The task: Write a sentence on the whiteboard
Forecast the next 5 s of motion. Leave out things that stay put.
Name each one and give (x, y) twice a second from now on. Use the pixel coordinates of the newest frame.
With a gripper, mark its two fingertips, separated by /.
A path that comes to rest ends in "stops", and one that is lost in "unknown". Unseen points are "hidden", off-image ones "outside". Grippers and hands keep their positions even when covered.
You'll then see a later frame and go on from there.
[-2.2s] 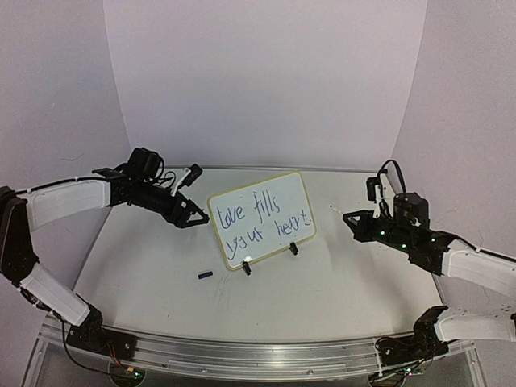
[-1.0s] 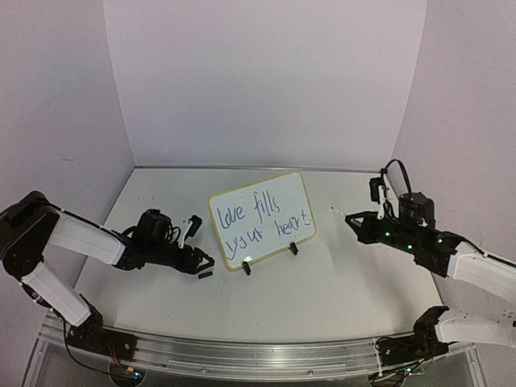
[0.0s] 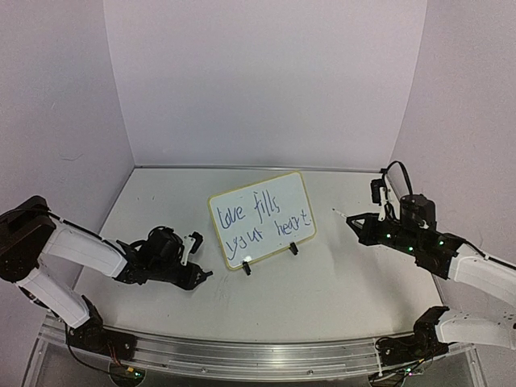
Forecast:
blue marker cap: (206, 275) (210, 274) (209, 275) (199, 278) (219, 275) (244, 277) (254, 279) (261, 278) (264, 279) stops
white marker pen: (350, 219) (350, 219) (350, 220) (340, 220) (323, 232) (309, 245) (304, 255) (302, 264) (299, 266) stops
left gripper: (206, 278)/(206, 273) (210, 277)/(209, 273) (209, 279)/(207, 274) (199, 281)/(197, 277) (218, 278)/(217, 274) (242, 280)/(241, 276) (252, 281)/(251, 278) (257, 282)/(257, 278) (260, 283)/(260, 278) stops
right gripper: (346, 220)/(347, 216) (346, 221)/(348, 217) (345, 222)/(347, 218) (335, 221)/(336, 217) (322, 234)/(321, 230) (310, 247)/(309, 242) (307, 257)/(305, 253) (304, 266)/(302, 261) (302, 268)/(300, 263) stops

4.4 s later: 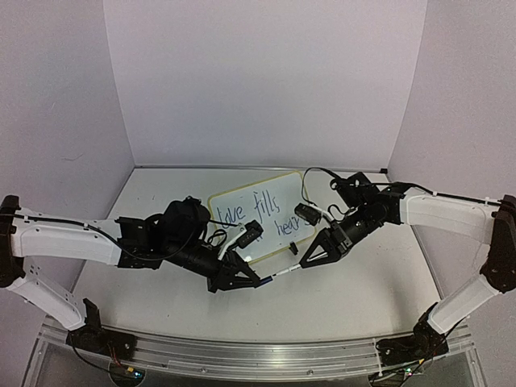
blue marker cap: (265, 281) (266, 280) (266, 284) (263, 315) (263, 296) (261, 268) (262, 268) hidden hidden hidden hidden
white marker pen: (299, 266) (298, 267) (296, 268) (294, 268) (295, 263) (304, 248) (312, 243) (315, 242) stops
left gripper: (261, 285)/(260, 280) (262, 284)/(261, 279) (263, 282)/(263, 277) (266, 276)/(266, 271) (262, 280)/(262, 275) (261, 288)/(261, 282) (271, 285)/(269, 277) (274, 276)/(271, 267) (273, 272)/(270, 265) stops
right gripper: (302, 268)/(299, 263) (301, 269)/(298, 264) (299, 270)/(297, 265) (296, 270)/(294, 265) (296, 265)/(293, 261) (304, 251)/(302, 246) (311, 246)/(310, 241) (313, 245)/(312, 240) stops

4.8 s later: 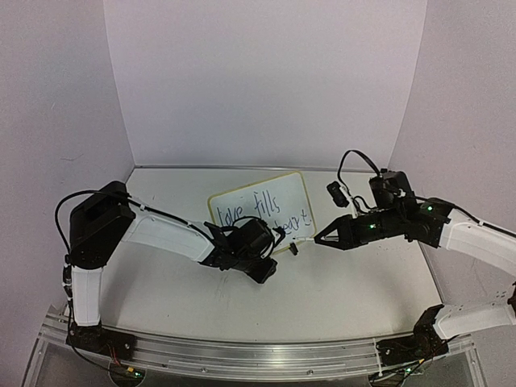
left gripper: (276, 268)/(274, 262) (269, 276)/(267, 270) (262, 283)/(260, 277) (243, 288)/(241, 282) (229, 288)/(228, 282) (227, 294)/(226, 286) (229, 289)/(227, 280) (228, 289)/(225, 279) (224, 300)/(221, 290) (250, 304)/(248, 296) (271, 305)/(270, 299)

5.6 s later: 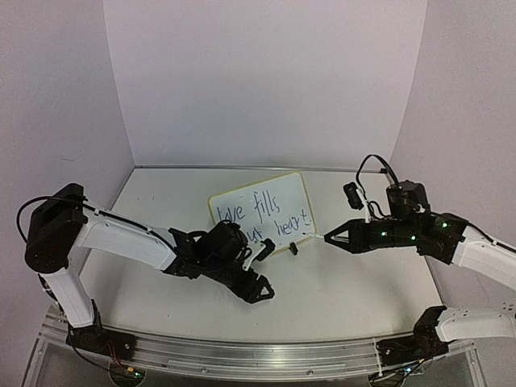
blue marker cap: hidden (254, 295) (254, 297) (255, 298) (257, 296) (255, 298) (259, 298) (266, 296) stops
white marker pen: (327, 238) (327, 238) (327, 238) (327, 239) (327, 240) (318, 259) (308, 278) (304, 284) stops
left gripper: (272, 297)/(273, 292) (265, 296)/(264, 288) (261, 297)/(260, 289) (260, 299)/(258, 293) (259, 298)/(258, 293) (255, 300)/(253, 296) (258, 301)/(256, 297) (265, 299)/(263, 295) stops
right gripper: (324, 240)/(324, 235) (324, 241)/(324, 236) (324, 241)/(324, 236) (325, 242)/(325, 237) (325, 243)/(325, 238) (316, 262)/(315, 257) (307, 281)/(306, 276) (304, 286)/(302, 281) stops

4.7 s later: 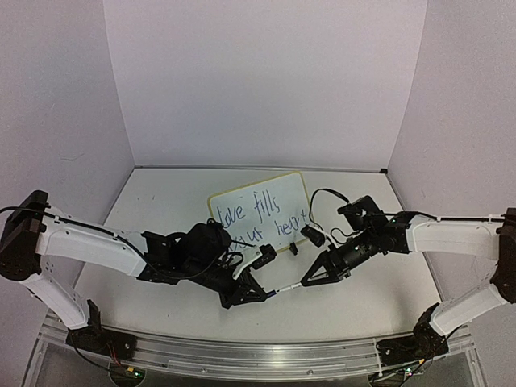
blue marker cap: (269, 294) (269, 295) (269, 296) (269, 298) (269, 297) (270, 297) (272, 298) (275, 298) (279, 298) (282, 298) (283, 300)
left gripper: (268, 298)/(266, 293) (268, 299)/(266, 294) (268, 300)/(266, 295) (268, 302)/(266, 297) (267, 301)/(266, 296) (267, 301)/(266, 296) (269, 302)/(268, 297) (273, 302)/(271, 297) (277, 302)/(276, 297) (281, 302)/(280, 297) (282, 303)/(280, 299)

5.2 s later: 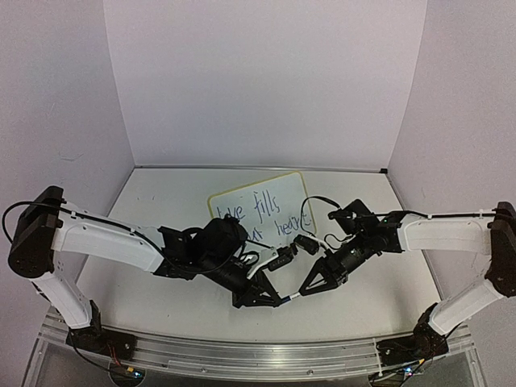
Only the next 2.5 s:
blue marker cap: (284, 301) (265, 302) (244, 303) (235, 308) stops
white marker pen: (303, 292) (286, 291) (263, 290) (251, 294) stops
left gripper: (282, 304)/(281, 299) (263, 306)/(261, 301) (243, 306)/(241, 301) (231, 295)/(228, 286) (194, 244)/(192, 237) (156, 210)/(154, 196)
right gripper: (302, 296)/(299, 291) (309, 263)/(308, 258) (327, 239)/(326, 234) (340, 232)/(339, 226) (366, 222)/(364, 213) (386, 226)/(385, 209)

